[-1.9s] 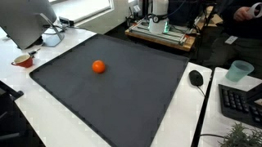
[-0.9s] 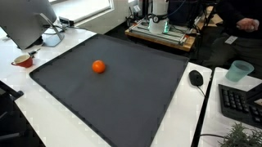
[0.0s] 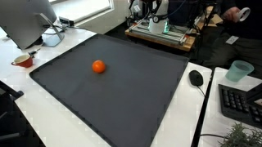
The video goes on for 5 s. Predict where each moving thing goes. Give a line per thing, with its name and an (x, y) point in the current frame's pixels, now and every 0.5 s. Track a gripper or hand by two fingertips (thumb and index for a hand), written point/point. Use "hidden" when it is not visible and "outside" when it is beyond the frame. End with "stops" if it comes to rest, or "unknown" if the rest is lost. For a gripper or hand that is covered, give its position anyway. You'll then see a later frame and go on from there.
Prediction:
white VR controller: (242, 15) (239, 21) (242, 13) (232, 25) (235, 27) (245, 24) (255, 21) (249, 18) (237, 14) (254, 13) (248, 20)
human hand: (239, 11)/(237, 20) (239, 19)/(237, 26) (246, 8)/(242, 14) (232, 21)/(229, 29) (234, 23)/(231, 32) (244, 19)/(241, 30) (254, 16)/(251, 28) (246, 16)/(249, 26) (233, 15)/(240, 22) (253, 10)/(250, 19) (248, 18)/(243, 26)
gripper: (130, 8)/(144, 17) (126, 12)/(138, 21) (122, 12)/(131, 21) (116, 7)/(125, 16) (101, 10)/(109, 15) (108, 25)/(112, 23) (109, 26)/(113, 24) (115, 38)/(115, 31) (116, 49)/(111, 40) (121, 51)/(114, 43) (125, 53)/(117, 46)

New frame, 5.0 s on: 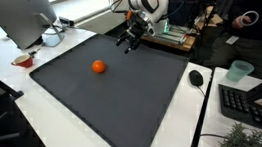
white VR controller: (248, 20) (243, 26) (240, 31) (238, 33) (235, 36) (234, 36) (234, 36) (235, 36) (235, 36) (239, 29) (238, 28)
human hand: (248, 18)/(243, 26) (244, 24)/(239, 32) (240, 29)/(235, 37) (237, 30)/(232, 39) (235, 33)/(230, 41) (234, 35)/(229, 42) (234, 35)/(229, 42) (235, 34)/(229, 42) (235, 34)/(229, 42) (239, 28)/(232, 35) (238, 27)/(231, 34)
gripper: (125, 53)/(117, 46) (120, 58)/(114, 51) (117, 64)/(112, 57) (112, 67)/(108, 60) (107, 67)/(103, 59) (104, 69)/(101, 61) (102, 70)/(99, 63) (99, 72)/(97, 64) (98, 72)/(96, 65) (99, 72)/(97, 65) (98, 69)/(96, 62)

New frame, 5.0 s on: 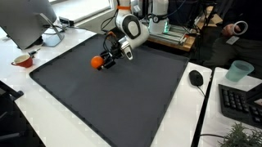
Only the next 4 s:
orange round fruit: (97, 62) (97, 61) (97, 60) (98, 61) (99, 62) (101, 64) (102, 65) stops
white VR controller: (238, 28) (238, 28) (238, 29) (237, 32) (234, 35) (233, 36) (236, 31) (241, 24) hidden
human hand: (238, 27)/(231, 34) (238, 27)/(231, 35) (238, 28)/(231, 35) (236, 31)/(229, 38) (234, 34)/(228, 42) (233, 34)/(227, 42) (237, 29)/(230, 37) (243, 22)/(233, 31) outside
gripper: (98, 69)/(96, 62) (98, 67)/(95, 61) (98, 67)/(95, 61) (98, 67)/(96, 61) (100, 69)/(98, 62) (102, 71)/(100, 64) (103, 71)/(100, 64) (106, 70)/(102, 62) (124, 58)/(117, 52)

